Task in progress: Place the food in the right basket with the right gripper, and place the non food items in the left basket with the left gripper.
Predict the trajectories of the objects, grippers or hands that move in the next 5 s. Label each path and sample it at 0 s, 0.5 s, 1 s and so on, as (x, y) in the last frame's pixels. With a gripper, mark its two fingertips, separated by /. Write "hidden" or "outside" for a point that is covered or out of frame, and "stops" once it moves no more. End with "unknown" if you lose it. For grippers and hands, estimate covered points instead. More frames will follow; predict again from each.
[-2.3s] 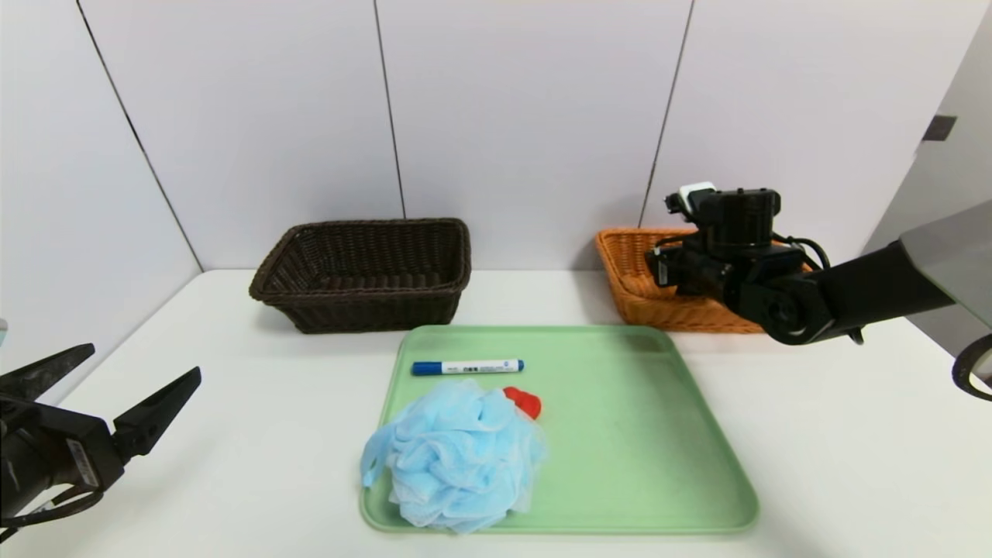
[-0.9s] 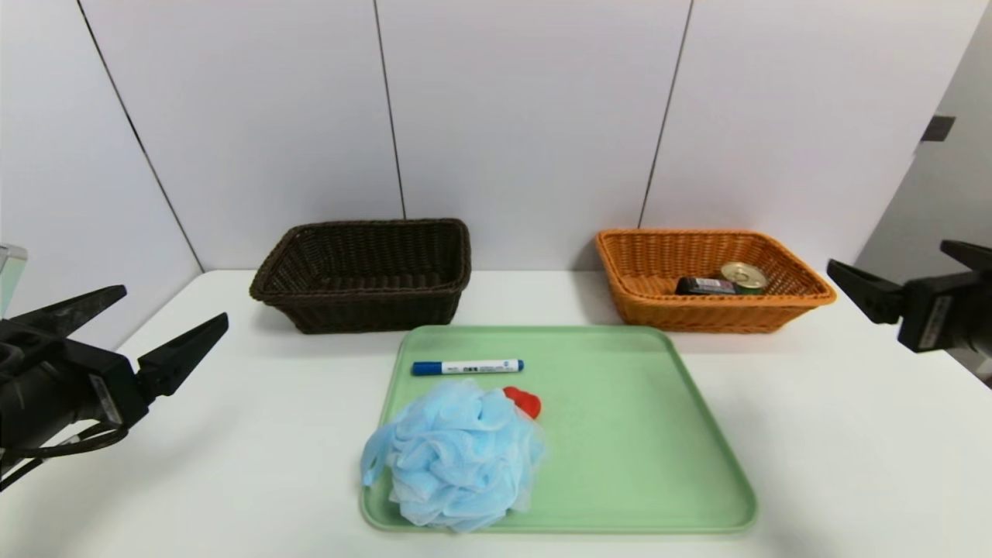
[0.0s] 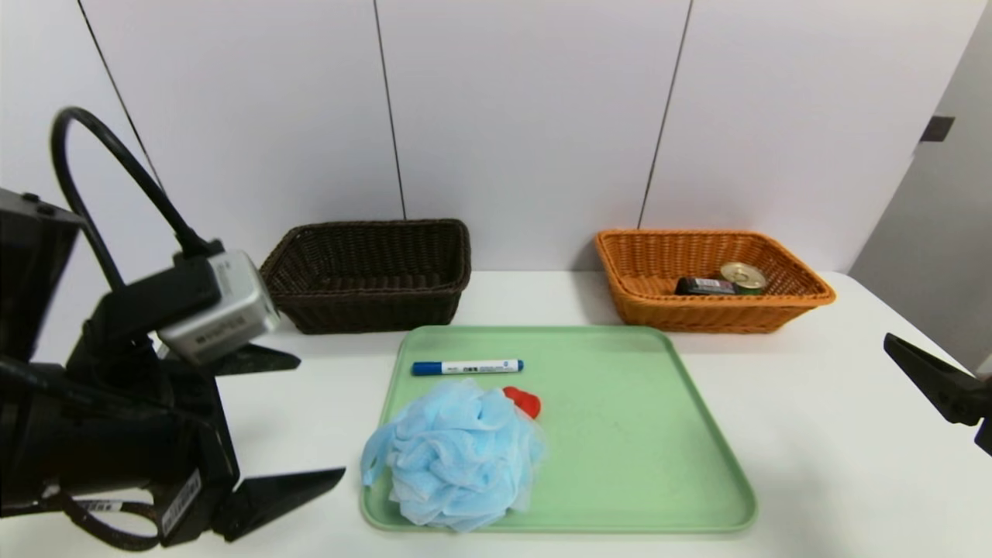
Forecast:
blue bath pouf: (459, 456) (459, 456) (462, 456) (465, 459) (466, 464) (467, 463) (472, 440) (476, 417) (474, 345) (430, 229) (374, 174)
robot's left gripper: (292, 368)/(337, 471) (378, 375)/(411, 487) (410, 361)/(445, 458) (416, 383)/(446, 485) (420, 393)/(450, 494) (422, 403)/(450, 506) (431, 436)/(439, 469) (430, 453)/(431, 457) (443, 341)/(446, 344) (381, 229)/(384, 231) (348, 178)/(350, 179)
robot's right gripper: (905, 347)/outside (897, 362)/outside (890, 371)/outside (884, 375)/outside (879, 376)/(987, 349) (874, 377)/(981, 349) (871, 379)/(977, 351) (870, 378)/(977, 351) (867, 383)/(972, 355) stops

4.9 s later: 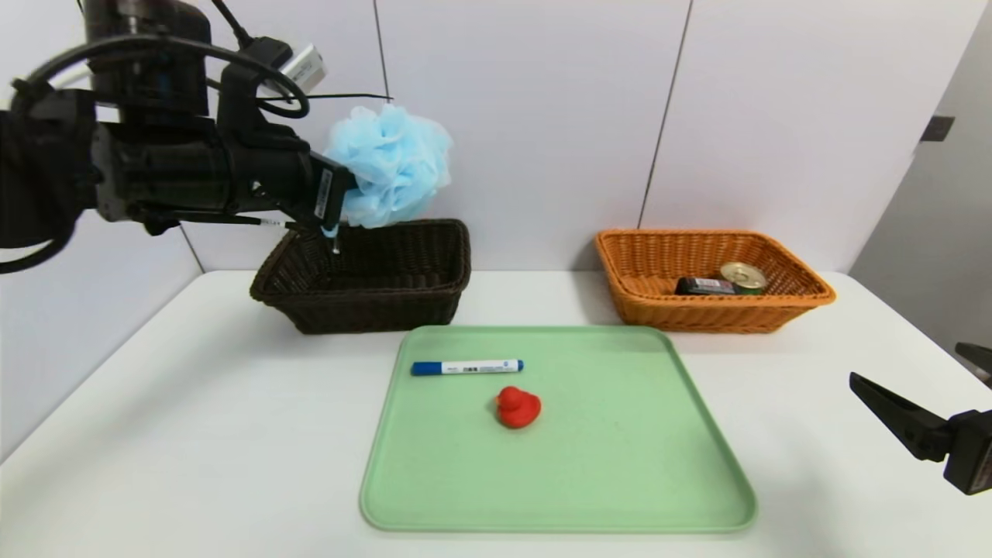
blue bath pouf: (386, 164) (341, 199) (334, 212) (331, 213) (333, 214) (335, 260) (335, 260) hidden (335, 260) hidden hidden
robot's left gripper: (358, 179)/(360, 180) (319, 204)/(321, 205) (308, 231)/(310, 232) (295, 224)/(310, 231) (278, 205)/(319, 225) (244, 184)/(300, 213) (285, 180)/(345, 219) (388, 220)/(444, 272) (439, 253)/(497, 307) (446, 326)/(494, 391) (447, 329)/(482, 404)
robot's right gripper: (867, 387)/(972, 358) (867, 389)/(972, 361) (859, 388)/(963, 361) (847, 389)/(949, 362) (844, 390)/(946, 363) (845, 391)/(946, 363) (847, 391)/(949, 363) (852, 376)/(955, 351) (845, 346)/(947, 327) (835, 326)/(937, 311) (829, 315)/(927, 301)

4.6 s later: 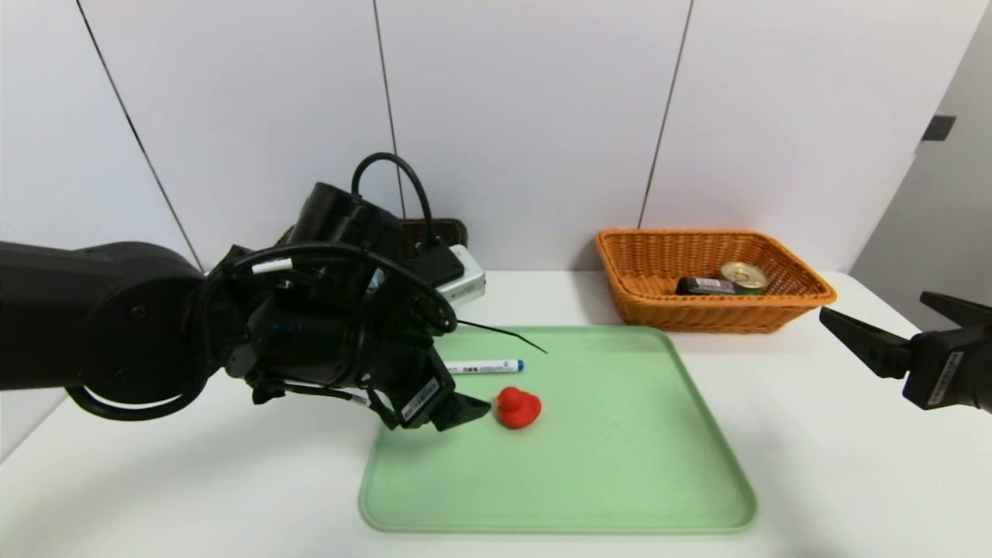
red toy duck: (518, 408) (518, 408) (518, 408) (518, 408) (518, 408) (518, 408) (518, 408) (517, 407) (516, 403) (477, 357) (432, 304)
robot's left gripper: (443, 334)/(488, 403) (459, 331)/(492, 408) (507, 349)/(540, 426) (504, 369)/(535, 446) (507, 380)/(538, 457) (512, 382)/(542, 457) (511, 380)/(541, 452) (521, 381)/(540, 424) (523, 391)/(535, 417) (528, 379)/(533, 390) (513, 324)/(519, 335)
robot's right gripper: (836, 320)/(937, 306) (828, 317)/(924, 303) (818, 318)/(912, 303) (815, 321)/(906, 305) (812, 323)/(903, 308) (813, 324)/(903, 308) (809, 331)/(897, 314) (804, 335)/(891, 317) (799, 336)/(885, 318) (795, 337)/(880, 320) (794, 344)/(878, 325)

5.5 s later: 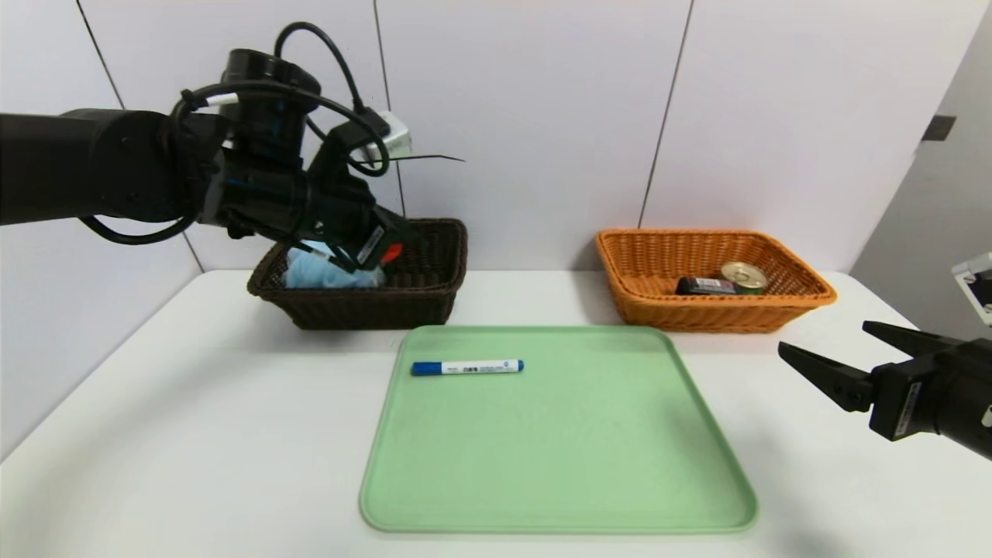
red toy duck: (384, 248) hidden hidden hidden (423, 291) (423, 291) (423, 291) (423, 291) hidden hidden hidden
robot's left gripper: (410, 230)/(417, 238) (377, 191)/(385, 196) (400, 214)/(408, 218) (404, 225)/(419, 232) (392, 204)/(430, 222) (368, 202)/(417, 227) (336, 266)/(375, 320) (363, 264)/(388, 332) (417, 315)/(422, 395) (448, 321)/(452, 394) (457, 342)/(462, 409)
robot's right gripper: (793, 354)/(878, 333) (787, 363)/(869, 339) (784, 375)/(866, 346) (783, 382)/(865, 352) (783, 383)/(864, 352) (780, 386)/(860, 354) (785, 371)/(868, 339) (800, 346)/(887, 314) (804, 354)/(889, 322) (806, 370)/(885, 334) (808, 376)/(884, 339)

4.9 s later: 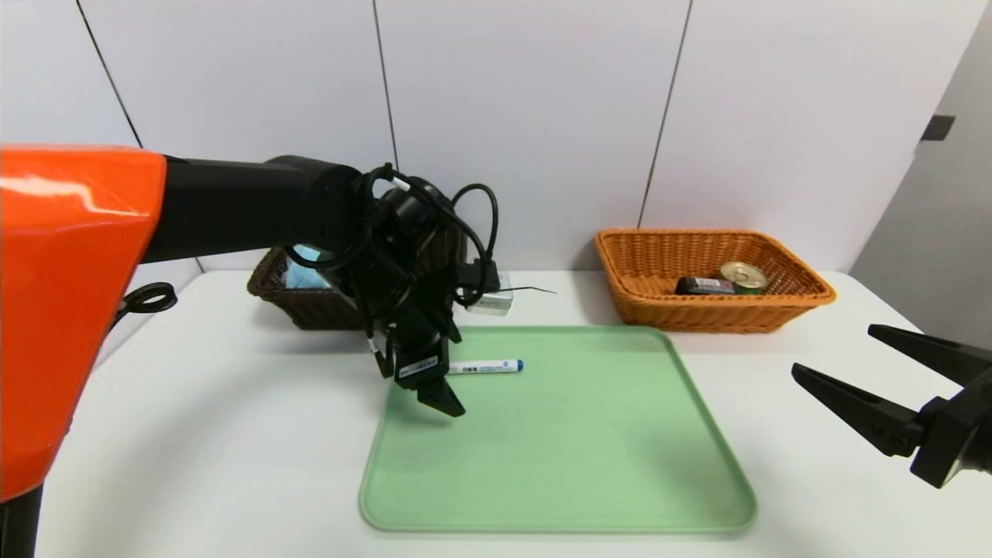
blue and white marker: (468, 367) (468, 367) (468, 367) (468, 367) (466, 367) (473, 350) (493, 302) (459, 275) (424, 248) (396, 230) (391, 248)
robot's left gripper: (456, 339)/(462, 407) (462, 345)/(469, 408) (461, 343)/(470, 400) (460, 349)/(468, 402) (456, 359)/(460, 382) (458, 367)/(459, 372) (487, 300)/(489, 305) (442, 204)/(446, 208) (399, 193)/(404, 195) (392, 234)/(397, 236) (393, 252)/(398, 254)
robot's right gripper: (807, 377)/(883, 338) (816, 379)/(892, 341) (819, 387)/(893, 346) (815, 390)/(888, 347) (813, 391)/(885, 348) (811, 395)/(883, 351) (802, 401)/(873, 358) (790, 405)/(860, 362) (787, 417)/(857, 370) stops

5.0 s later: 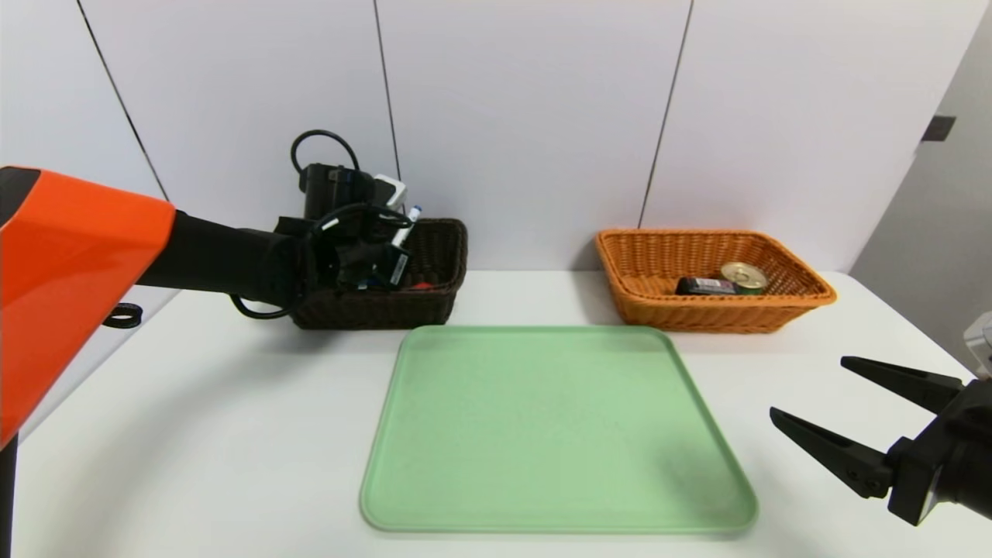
blue and white marker: (391, 248) (414, 290) stops
robot's left gripper: (393, 252)/(398, 254) (383, 240)/(411, 251) (370, 197)/(417, 213) (279, 144)/(349, 157) (121, 115)/(226, 121) outside/(115, 129) outside outside outside stops
robot's right gripper: (785, 421)/(855, 371) (782, 420)/(852, 370) (782, 411)/(853, 361) (792, 326)/(880, 291) (863, 214)/(974, 193) outside outside stops

